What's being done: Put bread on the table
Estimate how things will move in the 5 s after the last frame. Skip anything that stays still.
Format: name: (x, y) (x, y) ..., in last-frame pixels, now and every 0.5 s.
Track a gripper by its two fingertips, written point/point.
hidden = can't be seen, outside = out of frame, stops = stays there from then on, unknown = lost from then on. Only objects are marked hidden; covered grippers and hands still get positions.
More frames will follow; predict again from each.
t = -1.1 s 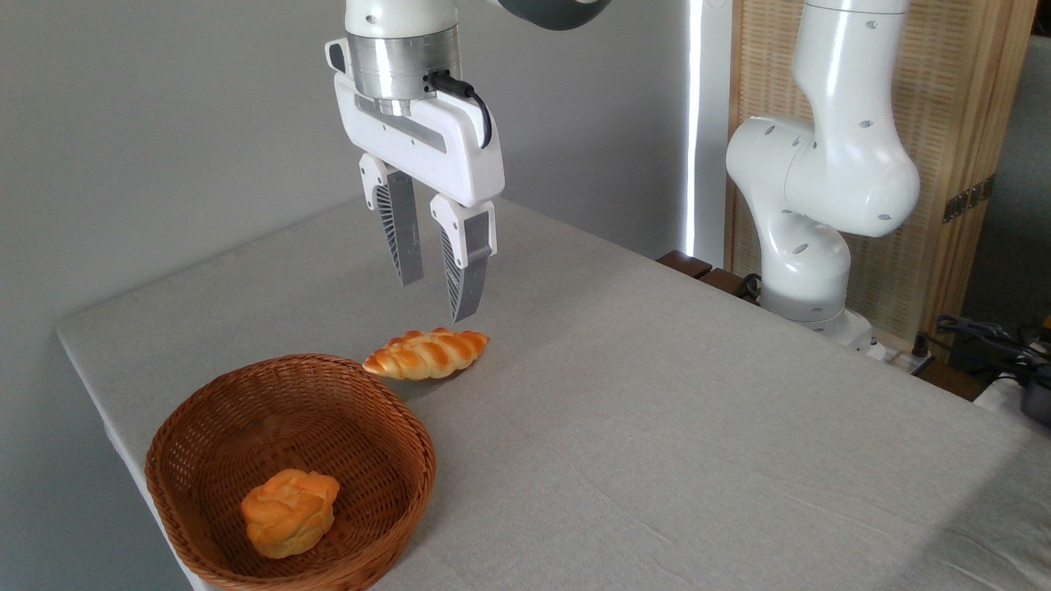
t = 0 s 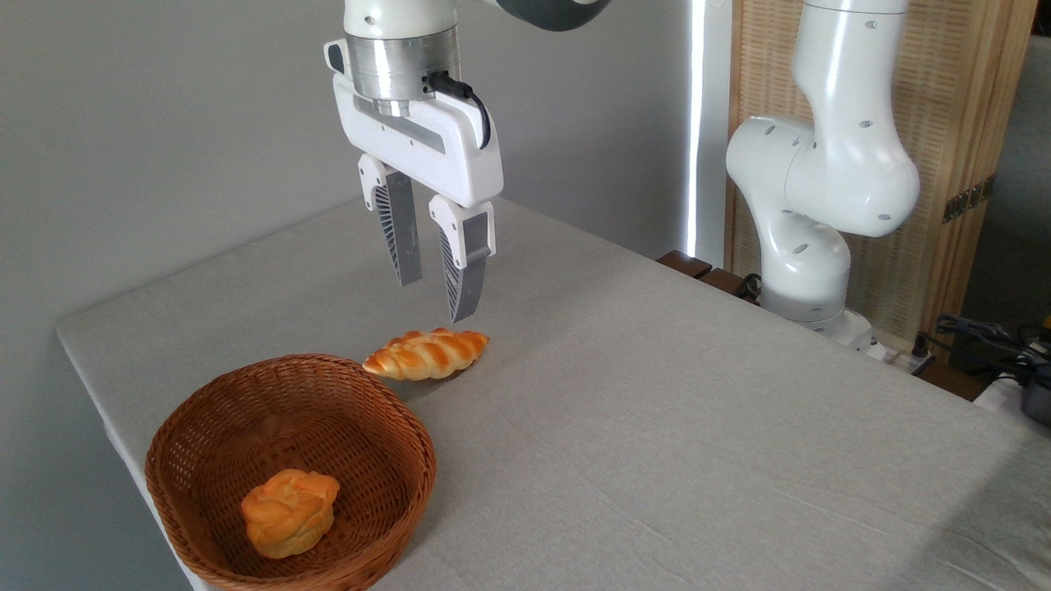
round orange bread roll: (289, 512) (289, 512) (289, 512) (289, 512) (283, 509) (281, 511) (284, 517) (286, 463) (432, 355) (494, 366) (525, 384)
robot gripper: (411, 282)/(463, 318) (337, 307)/(392, 349) (286, 389)/(340, 437) (283, 450)/(336, 497) (273, 486)/(318, 533) (272, 496)/(308, 535) (276, 502)/(300, 525) (274, 442)/(302, 465) (417, 333)/(450, 355) (468, 343)/(503, 366) (449, 333)/(499, 362)

